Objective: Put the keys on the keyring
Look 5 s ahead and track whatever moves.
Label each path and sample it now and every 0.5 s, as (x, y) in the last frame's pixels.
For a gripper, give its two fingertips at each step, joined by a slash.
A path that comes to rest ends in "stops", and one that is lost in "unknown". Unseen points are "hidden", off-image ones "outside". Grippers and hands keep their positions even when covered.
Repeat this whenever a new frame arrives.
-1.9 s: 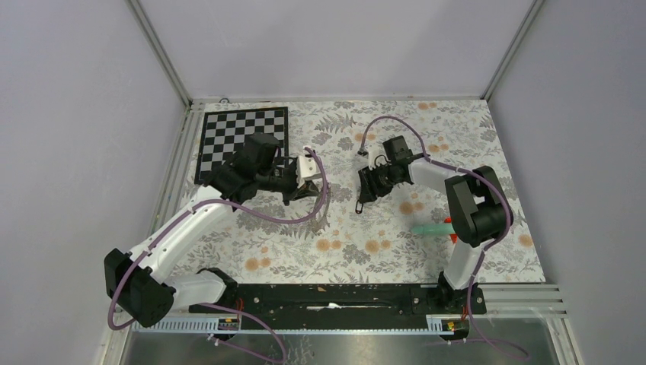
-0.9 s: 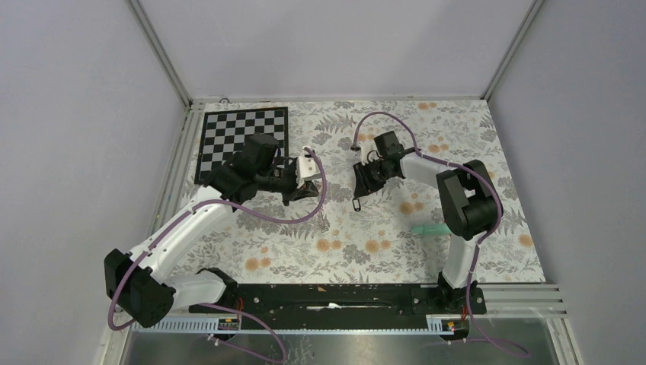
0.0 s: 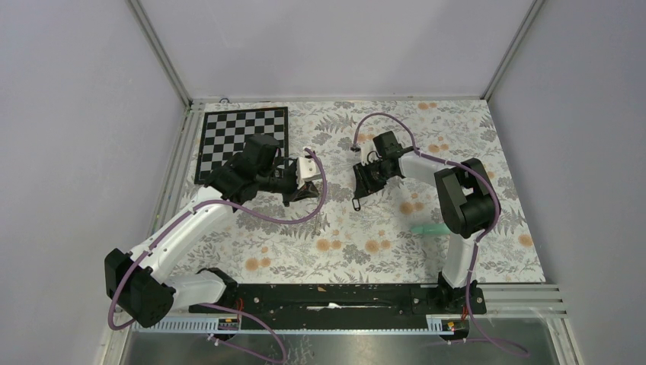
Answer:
robot's right gripper: (356, 197)/(361, 195) (355, 199)/(360, 197) (354, 195)/(356, 194) (356, 192)/(356, 192) (353, 191)/(357, 189) (352, 192)/(355, 190) (349, 191)/(350, 190) (349, 190)/(349, 190) (354, 188)/(354, 188) (360, 186)/(360, 186) (371, 196)/(371, 196)

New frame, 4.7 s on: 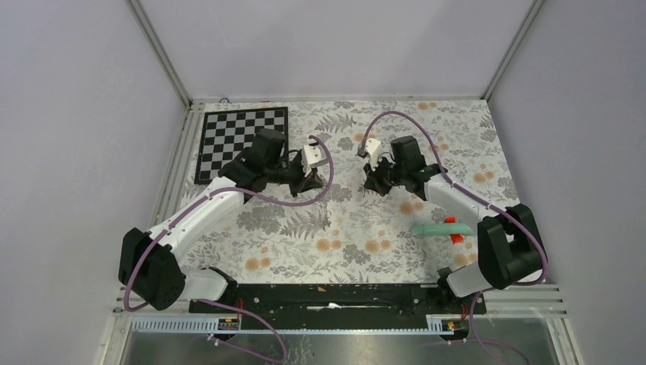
key with black tag: (364, 190) (370, 202) (373, 211) stops
robot's right gripper: (365, 186)/(365, 186) (374, 200)/(374, 200) (378, 210)/(379, 208) (377, 214)/(382, 204) (374, 215)/(377, 203) (375, 214)/(377, 206) (377, 215)/(378, 207) (376, 217)/(378, 210) stops

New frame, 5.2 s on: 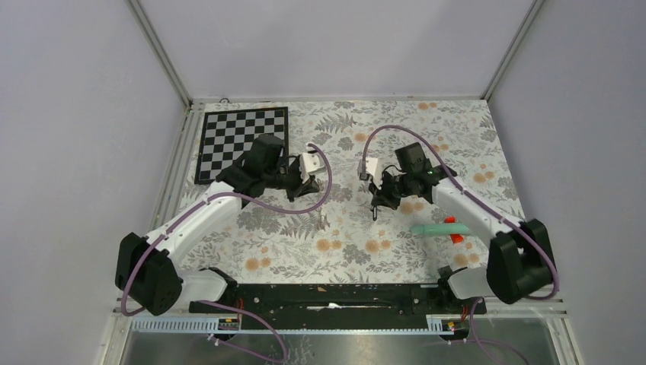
large metal wire keyring: (321, 206) (344, 207) (349, 205) stops
key with black tag: (374, 212) (360, 196) (356, 192) stops
robot's left gripper: (320, 190)/(320, 190) (344, 186)/(344, 186) stops
robot's right gripper: (372, 203)/(372, 203) (358, 189)/(358, 189) (353, 189)/(353, 189) stops

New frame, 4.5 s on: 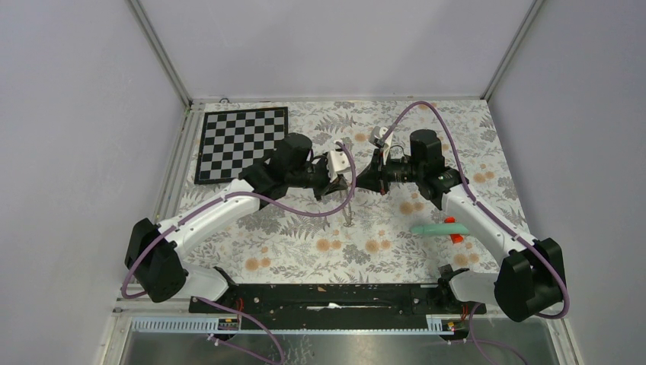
robot's left gripper: (348, 187)/(348, 188) (348, 188)/(348, 188) (351, 189)/(351, 189) (351, 195)/(351, 195) (352, 194)/(352, 194) (353, 192)/(353, 192) (350, 186)/(351, 194) (358, 181)/(357, 191) (364, 189)/(364, 191) stops
robot's right gripper: (352, 182)/(352, 182) (352, 186)/(353, 184) (357, 197)/(358, 188) (356, 195)/(357, 187) (355, 194)/(356, 189) (354, 193)/(354, 193) (360, 188)/(360, 188) (366, 191)/(366, 191) (366, 191)/(366, 191) (365, 194)/(366, 187) (361, 191)/(363, 183)

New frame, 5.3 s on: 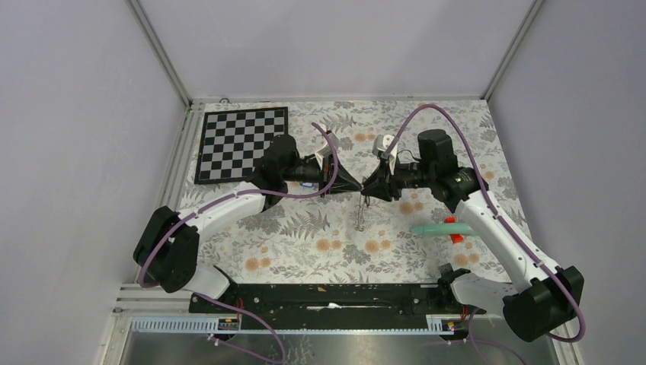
robot's right gripper: (361, 192)/(362, 185) (362, 191)/(362, 191) (365, 196)/(365, 196) (365, 196)/(365, 196) (365, 196)/(365, 196) (366, 198)/(366, 198) (366, 198)/(366, 198) (366, 197)/(366, 197) (366, 196)/(366, 192) stops

